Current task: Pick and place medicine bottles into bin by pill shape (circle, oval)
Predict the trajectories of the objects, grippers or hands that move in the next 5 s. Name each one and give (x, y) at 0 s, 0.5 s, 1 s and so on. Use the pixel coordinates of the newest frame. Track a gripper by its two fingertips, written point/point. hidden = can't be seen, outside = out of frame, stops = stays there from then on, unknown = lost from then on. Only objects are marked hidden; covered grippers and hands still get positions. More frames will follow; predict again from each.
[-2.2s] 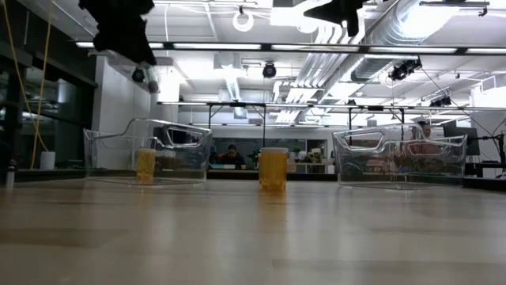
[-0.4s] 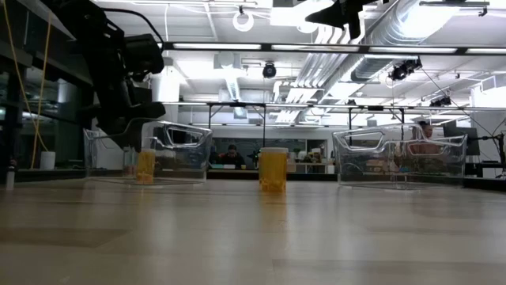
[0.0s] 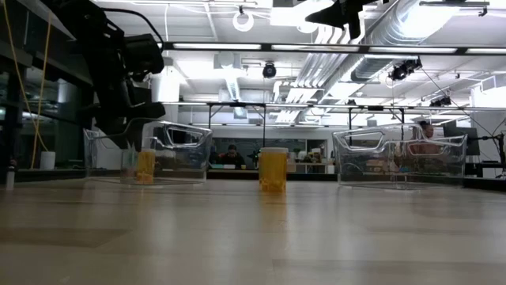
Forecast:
robot's left gripper: (125, 150)/(136, 151) (151, 105)/(165, 99) outside outside stops
robot's right gripper: outside/(304, 18) outside/(304, 18) outside/(303, 16) outside/(302, 13) outside/(302, 15) outside/(303, 20) (403, 65)/(411, 81) (494, 135)/outside outside outside (360, 31)/(362, 40)

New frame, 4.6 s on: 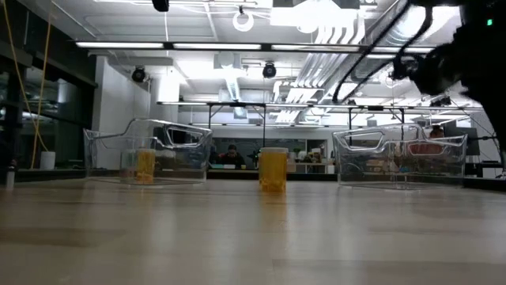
light blue pill bottle: hidden (323, 16) hidden hidden hidden (303, 27) (399, 105) (424, 153) (430, 161) (432, 163) (432, 166)
robot's right gripper: outside (330, 6)/(332, 15) outside outside outside (308, 25)/(313, 32) (401, 95)/(406, 96) (422, 147)/(428, 146) (428, 154)/(433, 153) (429, 159)/(435, 158) (428, 159)/(434, 158)

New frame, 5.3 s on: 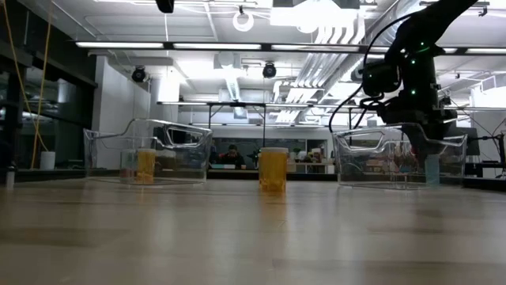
robot's left gripper: outside outside outside outside outside outside (231, 14)/outside (248, 111)/(262, 100) (260, 141)/(278, 136) (258, 159)/(278, 158) (261, 163)/(279, 164)
robot's right gripper: (423, 160)/(432, 158) (375, 102)/(383, 106) (337, 6)/(337, 20) outside/(333, 7) outside/(333, 8) outside/(333, 8) outside/(333, 7) outside/(333, 7) outside/(333, 8) outside/(334, 13) (336, 0)/(335, 16)

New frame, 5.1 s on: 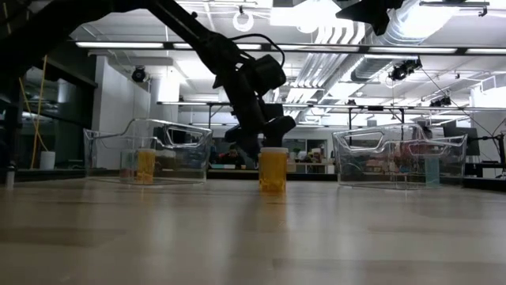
wide amber pill bottle: (268, 168) (262, 146) (252, 85) (242, 15) (239, 1) (225, 9) (195, 69) (161, 143) (168, 158) (170, 158) (169, 164)
robot's left gripper: (262, 163)/(279, 164) (259, 151)/(269, 152) (269, 27)/(276, 15) outside (235, 1)/outside (230, 4)/outside (164, 88)/(175, 83) (162, 141)/(172, 142) (168, 154)/(179, 155) (168, 153)/(179, 155) (170, 142)/(184, 141)
robot's right gripper: (336, 0)/(335, 16) (335, 0)/(335, 16) (324, 20)/(324, 35) outside/(311, 16) outside/(310, 5) outside/(310, 5) outside/(311, 10) outside/(312, 13) stops

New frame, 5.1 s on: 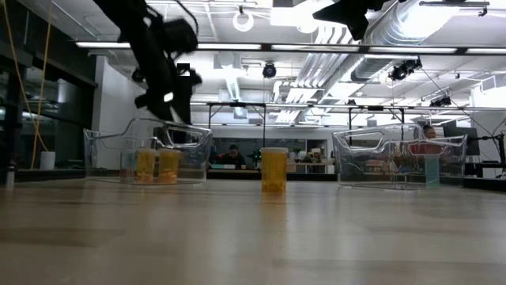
slim amber pill bottle: (274, 173) (274, 173) (274, 173) (274, 173) (274, 173) (274, 173) (274, 173) (274, 173) (274, 173) (280, 149) (291, 110)
robot's left gripper: (174, 129)/(188, 126) (201, 9)/outside (206, 15)/outside (206, 15)/outside stops
robot's right gripper: outside/(312, 15) outside/(312, 15) outside/(312, 15) outside/(312, 16) (305, 9)/(306, 28) (278, 74)/(281, 85) (273, 127)/(278, 132) (272, 139)/(275, 140) (271, 147)/(272, 148) (270, 155)/(271, 155) (267, 154)/(268, 154)

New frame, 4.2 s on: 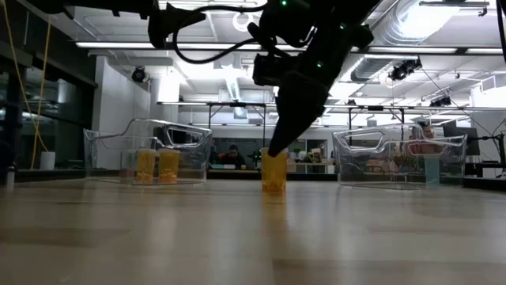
slim amber pill bottle: (274, 173) (284, 134) (295, 94) (306, 55) (305, 46) (338, 70) (394, 118) (397, 136) (401, 155) (404, 170) (405, 170)
robot's left gripper: (206, 16)/outside (206, 17)/outside (206, 18)/outside (212, 25)/outside (232, 25)/outside (232, 25)/outside (232, 25)/outside (232, 26)/outside (231, 27)/(233, 0) (231, 27)/(233, 0) (212, 11)/outside
robot's right gripper: (269, 153)/(271, 153) (270, 158)/(272, 158) (276, 124)/(277, 126) (307, 42)/(307, 49) (307, 27)/(307, 35) (317, 40)/(318, 44) (389, 111)/(392, 110) (400, 154)/(406, 154) (397, 159)/(405, 159) (384, 147)/(398, 148) (334, 40)/(339, 56)

